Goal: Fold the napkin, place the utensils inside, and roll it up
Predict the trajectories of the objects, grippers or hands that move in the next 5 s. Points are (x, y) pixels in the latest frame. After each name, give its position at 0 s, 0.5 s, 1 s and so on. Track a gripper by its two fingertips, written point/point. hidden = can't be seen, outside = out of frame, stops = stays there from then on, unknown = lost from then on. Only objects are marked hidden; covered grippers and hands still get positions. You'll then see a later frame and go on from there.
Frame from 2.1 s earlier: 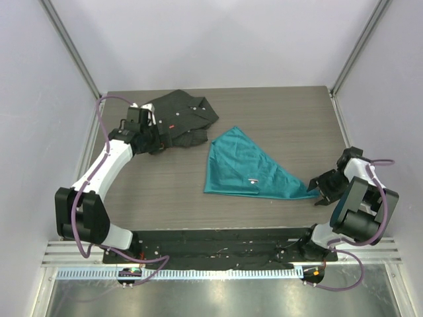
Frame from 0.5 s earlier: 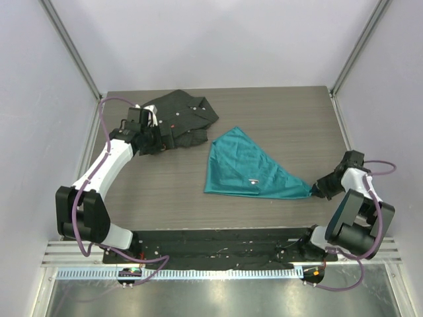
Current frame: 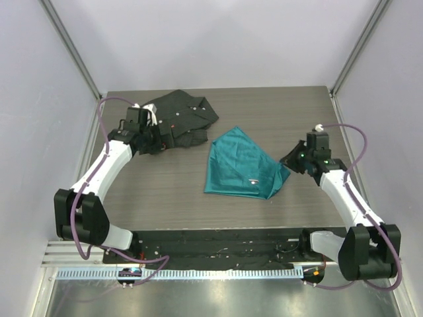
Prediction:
teal napkin: (242, 167) (236, 165) (232, 164) stops
robot's left gripper: (156, 150)/(176, 145) (156, 150)/(176, 145) (158, 150)/(178, 145) (162, 158)/(180, 151) (164, 163)/(182, 155) (180, 179)/(197, 171) (192, 184)/(207, 176) (191, 185)/(206, 178) (191, 186)/(205, 180) (196, 189)/(208, 183) (200, 189)/(211, 181)
robot's right gripper: (282, 161)/(283, 162) (239, 157)/(240, 157) (213, 167)/(215, 167) (208, 177)/(209, 177) (202, 182)/(210, 181) (212, 170)/(225, 168) (252, 182)/(265, 186) (251, 191)/(262, 195) (255, 193)/(258, 194) stops

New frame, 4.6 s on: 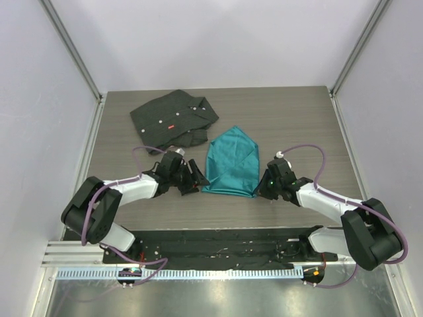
teal napkin: (231, 164) (231, 164) (231, 164) (231, 164) (227, 166) (219, 172) (215, 175) (213, 176) (213, 176) (211, 177) (211, 179)
robot's left gripper: (199, 189)/(209, 183) (200, 188)/(211, 182) (202, 187)/(209, 183) (205, 187)/(205, 187) (201, 192)/(201, 192) (190, 197)/(190, 197) (185, 200)/(185, 200) (185, 199)/(185, 199) (183, 197)/(183, 197) (178, 198)/(189, 188) (162, 183)/(176, 172)
robot's right gripper: (254, 192)/(256, 193) (254, 192)/(256, 193) (254, 192)/(255, 193) (256, 192)/(264, 195) (224, 182)/(237, 176) (195, 203)/(207, 189) (188, 207)/(199, 193) (194, 202)/(201, 193) (201, 201)/(205, 197) (200, 203)/(200, 202) (199, 200)/(199, 199)

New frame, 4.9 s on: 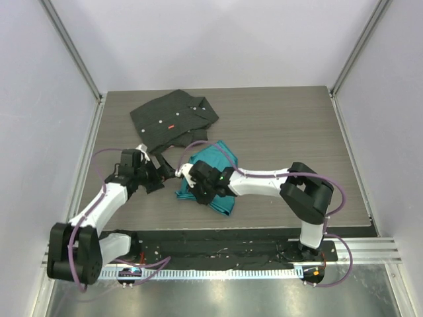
teal napkin: (211, 179) (211, 177) (213, 175) (215, 174) (215, 174) (214, 172) (214, 170) stops
robot's left gripper: (164, 185)/(178, 174) (164, 175)/(180, 168) (174, 173)/(190, 171) (183, 174)/(195, 173) (187, 175)/(192, 174) (190, 175)/(190, 175) stops
robot's right gripper: (200, 201)/(200, 200) (198, 197)/(198, 196) (200, 193)/(200, 193) (200, 192)/(201, 192) (200, 191)/(201, 191) (200, 189)/(201, 190) (204, 179)/(212, 179) (216, 178)/(225, 174) (222, 183)/(225, 181) (225, 184)/(225, 184) (225, 187)/(229, 185)

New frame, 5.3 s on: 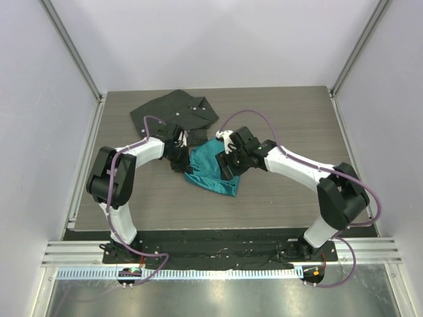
teal napkin: (215, 167) (215, 166) (215, 165) (215, 165) (215, 165) (215, 165) (215, 167) (214, 169) (216, 174) (218, 177) (219, 177)
robot's left gripper: (192, 174)/(192, 173) (193, 174)/(193, 174) (193, 174)/(193, 174) (193, 174)/(193, 174) (194, 175)/(194, 175) (194, 175)/(194, 175) (194, 175)/(194, 175) (178, 173)/(193, 169) (171, 178)/(187, 172) (184, 178)/(195, 172) (191, 178)/(193, 177)
robot's right gripper: (222, 179)/(232, 172) (199, 185)/(207, 174) (198, 187)/(204, 177) (201, 185)/(204, 179) (201, 185)/(206, 176) (200, 187)/(205, 177) (202, 184)/(203, 182) (202, 188)/(203, 187) (205, 192)/(205, 192) stops

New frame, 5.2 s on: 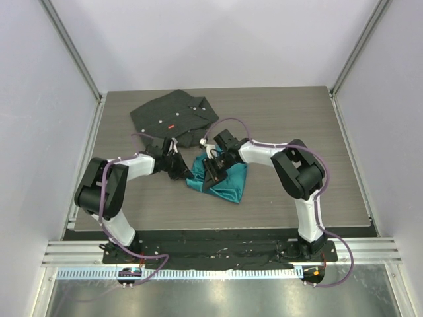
teal napkin: (219, 178) (220, 178) (220, 176) (220, 176) (220, 177) (220, 178) (220, 178) (220, 179) (218, 186) (219, 191) (221, 190)
robot's left gripper: (193, 177)/(193, 177) (195, 178)/(195, 178) (195, 179)/(195, 179) (195, 179)/(195, 179) (195, 179)/(195, 179) (195, 180)/(195, 180) (195, 180)/(195, 180) (194, 180)/(196, 180) (173, 178)/(188, 172) (177, 177)/(189, 173) (190, 178)/(195, 176)
robot's right gripper: (204, 189)/(206, 188) (217, 185)/(226, 178) (219, 198)/(228, 186) (225, 201)/(233, 190) (228, 205)/(235, 197) (219, 196)/(229, 184) (205, 195)/(212, 183) (206, 194)/(209, 189) (202, 201)/(204, 198) (206, 203)/(207, 202) (206, 201)/(207, 201)

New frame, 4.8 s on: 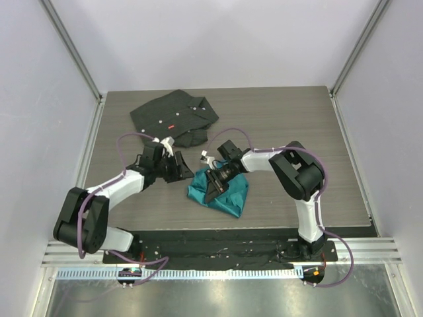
teal napkin: (221, 190) (221, 190) (221, 190) (221, 190) (220, 186) (219, 182) (218, 182) (219, 185) (221, 190) (222, 193) (223, 193)
robot's left gripper: (186, 177)/(193, 175) (192, 181)/(196, 180) (194, 183)/(197, 182) (193, 184)/(195, 183) (194, 186)/(194, 186) (194, 186)/(194, 186) (195, 186)/(195, 186) (195, 186)/(195, 186) (182, 180)/(192, 175) (180, 181)/(191, 178) (189, 182)/(198, 179)
robot's right gripper: (206, 202)/(207, 202) (207, 201)/(208, 201) (207, 201)/(208, 201) (207, 201)/(208, 201) (206, 198)/(210, 197) (206, 190)/(214, 182) (208, 200)/(214, 187) (212, 200)/(214, 194) (209, 202)/(211, 200) stops

